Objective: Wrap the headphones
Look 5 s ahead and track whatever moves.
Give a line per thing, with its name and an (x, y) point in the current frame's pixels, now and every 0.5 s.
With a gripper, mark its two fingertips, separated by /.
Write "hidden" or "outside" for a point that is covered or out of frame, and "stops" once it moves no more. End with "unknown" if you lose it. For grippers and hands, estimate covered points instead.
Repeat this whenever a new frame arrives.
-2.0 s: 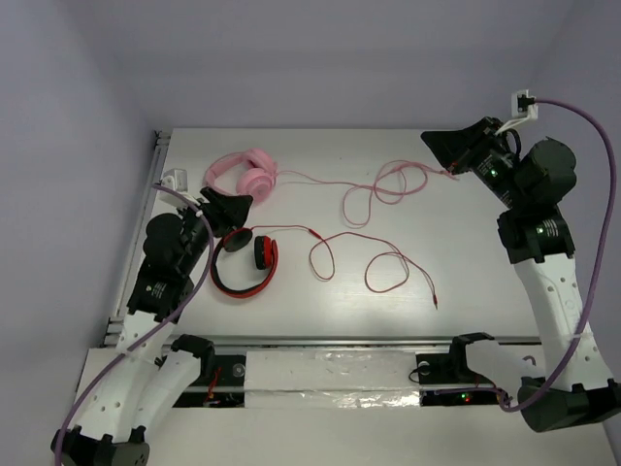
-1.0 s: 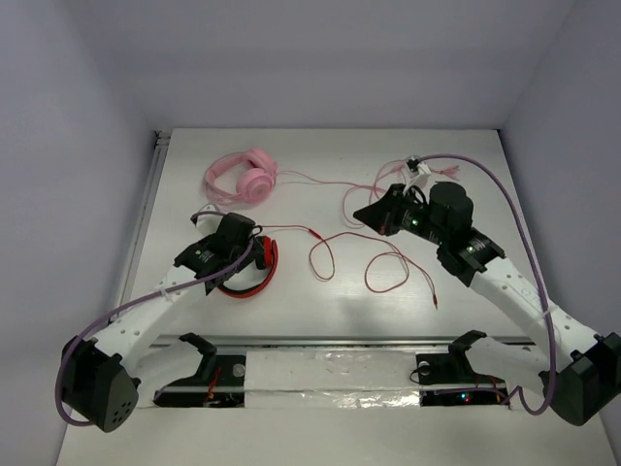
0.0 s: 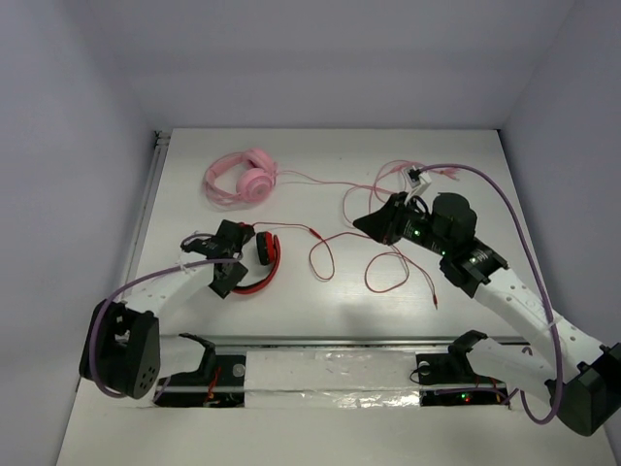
red and black headphones: (250, 258) (268, 242) (270, 240) (286, 243) (296, 199) (300, 184) (304, 165) (305, 146) (290, 155) (282, 162) (294, 181)
robot's left gripper: (228, 290)/(238, 280) (233, 261)/(237, 260) (235, 261)/(251, 257) (250, 256)/(253, 255) (258, 199)/(262, 198) (261, 187)/(265, 186) (269, 167)/(272, 166) (273, 151)/(276, 150) (263, 174)/(265, 171) (248, 171)/(249, 168) (253, 190)/(256, 187)
robot's right gripper: (353, 222)/(354, 221) (353, 217)/(355, 216) (348, 205)/(358, 204) (351, 215)/(351, 215) (352, 219)/(365, 215) (348, 219)/(363, 215) (332, 211)/(345, 205) (325, 216)/(330, 212) (323, 233)/(323, 233) (306, 266)/(306, 266) (306, 287)/(306, 287)

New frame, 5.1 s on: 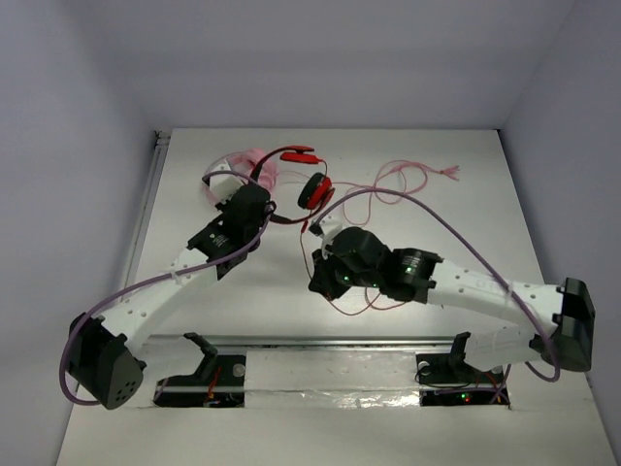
red and black headphones: (297, 185) (314, 242) (322, 271) (324, 270) (317, 255) (319, 249) (320, 228) (322, 204) (325, 185) (324, 172) (309, 167)
robot's left gripper: (253, 201)/(257, 198) (269, 248)/(273, 248) (283, 259)/(287, 260) (290, 253)/(294, 254) (285, 239)/(288, 240) (290, 226)/(293, 227) (288, 207)/(291, 208) (285, 186)/(289, 187) (290, 167)/(293, 167) (286, 168)/(289, 168) (262, 164)/(266, 163)
robot's right gripper: (310, 284)/(310, 284) (321, 259)/(321, 259) (333, 233)/(333, 233) (341, 224)/(341, 224) (356, 209)/(359, 208) (337, 229)/(344, 226) (334, 232)/(342, 228) (334, 237)/(341, 235) (336, 251)/(343, 249) (340, 262)/(340, 262) (320, 292)/(320, 292)

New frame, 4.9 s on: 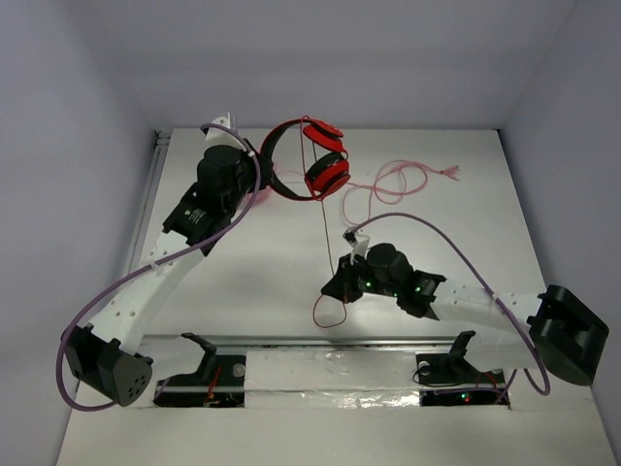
red and black headphones: (309, 160) (310, 196) (323, 252) (324, 273) (325, 271) (322, 264) (319, 252) (324, 232) (332, 199) (327, 176) (313, 168)
robot's left gripper: (266, 162)/(270, 161) (262, 202)/(266, 201) (287, 249)/(291, 250) (289, 255)/(292, 257) (290, 249)/(294, 251) (290, 243)/(293, 245) (282, 231)/(286, 232) (292, 213)/(296, 215) (292, 181)/(296, 182) (290, 162)/(294, 162) (266, 163)/(270, 162)
robot's right gripper: (321, 290)/(321, 290) (320, 302)/(320, 302) (333, 269)/(333, 269) (353, 250)/(353, 250) (361, 221)/(361, 221) (363, 226)/(364, 226) (370, 216)/(376, 216) (369, 221)/(371, 222) (348, 232)/(348, 232) (317, 254)/(317, 254) (306, 276)/(306, 276)

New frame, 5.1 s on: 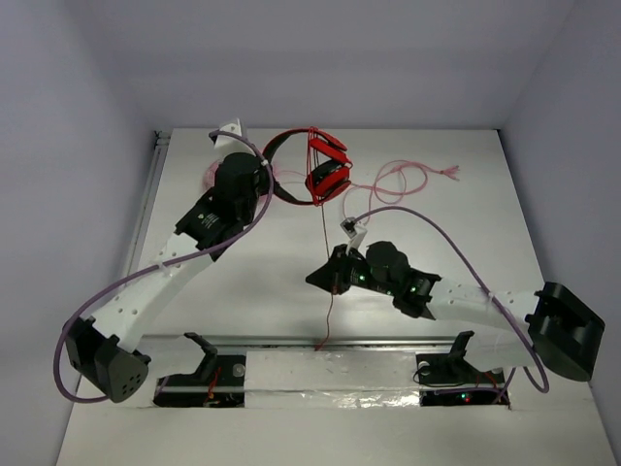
red and black headphones: (311, 167) (318, 201) (325, 236) (319, 268) (330, 264) (333, 273) (335, 274) (331, 270) (341, 262) (334, 261) (324, 261)
robot's left gripper: (264, 165)/(268, 163) (261, 199)/(265, 198) (280, 229)/(284, 229) (276, 253)/(280, 254) (291, 252)/(295, 254) (295, 260)/(298, 262) (299, 254)/(303, 255) (297, 248)/(301, 250) (309, 246)/(312, 247) (302, 247)/(305, 247) (283, 261)/(287, 260)
robot's right gripper: (305, 280)/(305, 280) (309, 297)/(309, 297) (317, 307)/(317, 307) (330, 280)/(330, 280) (349, 250)/(349, 250) (358, 233)/(358, 233) (370, 227)/(371, 227) (369, 235)/(369, 235) (349, 247)/(349, 247) (335, 258)/(335, 258) (331, 289)/(332, 289)

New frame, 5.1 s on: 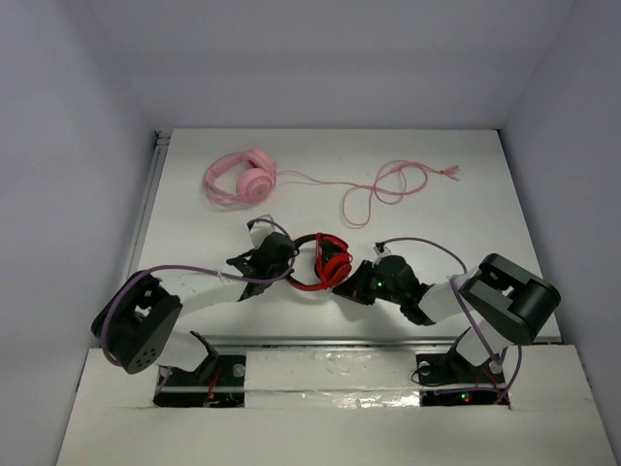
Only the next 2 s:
robot's left gripper: (282, 265)/(286, 263) (290, 259)/(294, 258) (289, 256)/(293, 255) (280, 249)/(297, 246) (264, 218)/(296, 211)
robot's right gripper: (332, 290)/(332, 291) (322, 297)/(326, 299) (326, 285)/(345, 286) (383, 242)/(392, 243) (425, 219)/(449, 228)

